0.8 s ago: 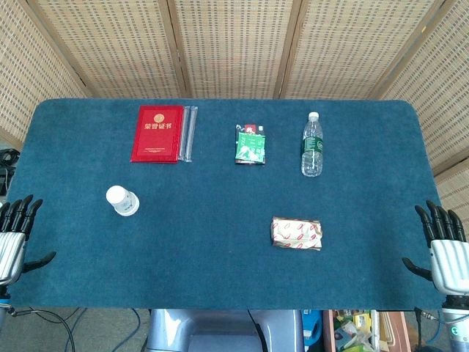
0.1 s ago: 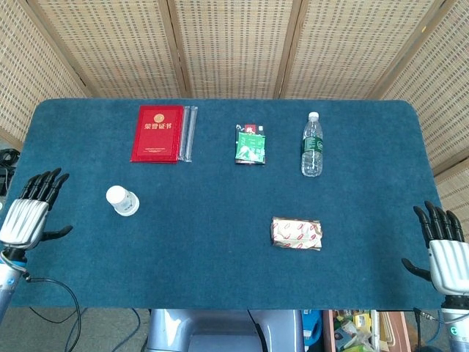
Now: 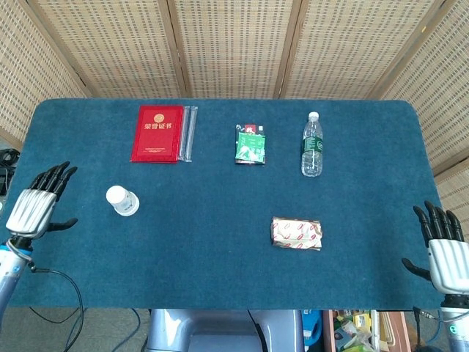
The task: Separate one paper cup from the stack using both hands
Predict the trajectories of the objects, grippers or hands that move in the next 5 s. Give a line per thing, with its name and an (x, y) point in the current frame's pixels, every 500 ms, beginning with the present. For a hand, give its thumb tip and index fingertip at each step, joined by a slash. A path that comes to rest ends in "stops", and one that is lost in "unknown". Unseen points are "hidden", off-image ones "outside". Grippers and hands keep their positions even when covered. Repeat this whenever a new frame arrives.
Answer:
white paper cup: (122, 200) (122, 200) (122, 200) (124, 199) (127, 190) (168, 184) (220, 184) (240, 187) (248, 194) stops
stack of white paper cups: (124, 202) (124, 202) (124, 202) (125, 201) (131, 191) (172, 186) (224, 187) (245, 189) (251, 197) (253, 199) (254, 200)
left robot hand: (78, 219)/(77, 167) (108, 208)/(116, 176) (114, 208)/(120, 179) (116, 206)/(120, 184) (120, 198)/(119, 176) (157, 192)/(154, 167) (207, 191)/(206, 166) (227, 192)/(227, 168) (237, 199)/(237, 175) (239, 201)/(239, 177) (240, 203)/(241, 180)
right robot hand: (402, 258)/(413, 206) (404, 259)/(415, 207) (405, 260)/(416, 208) (405, 259)/(417, 207) (400, 258)/(409, 206) (374, 239)/(366, 203) (325, 221)/(310, 198) (284, 212)/(267, 195) (270, 209)/(254, 193) (267, 210)/(254, 197) (264, 211)/(251, 199)

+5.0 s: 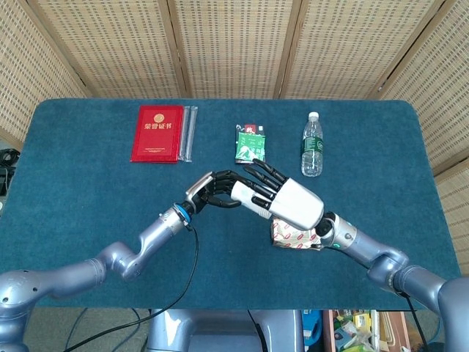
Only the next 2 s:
white paper cup: (250, 197) (249, 198) (239, 192) (208, 182) (156, 178)
stack of white paper cups: (254, 200) (254, 201) (263, 204) (284, 206) (309, 208)
left robot hand: (240, 203)/(241, 180) (242, 205)/(241, 182) (232, 200)/(231, 177) (199, 189)/(198, 167) (147, 186)/(148, 163)
right robot hand: (264, 211)/(251, 199) (262, 213)/(251, 201) (271, 215)/(260, 202) (291, 216)/(281, 203) (301, 217)/(294, 209)

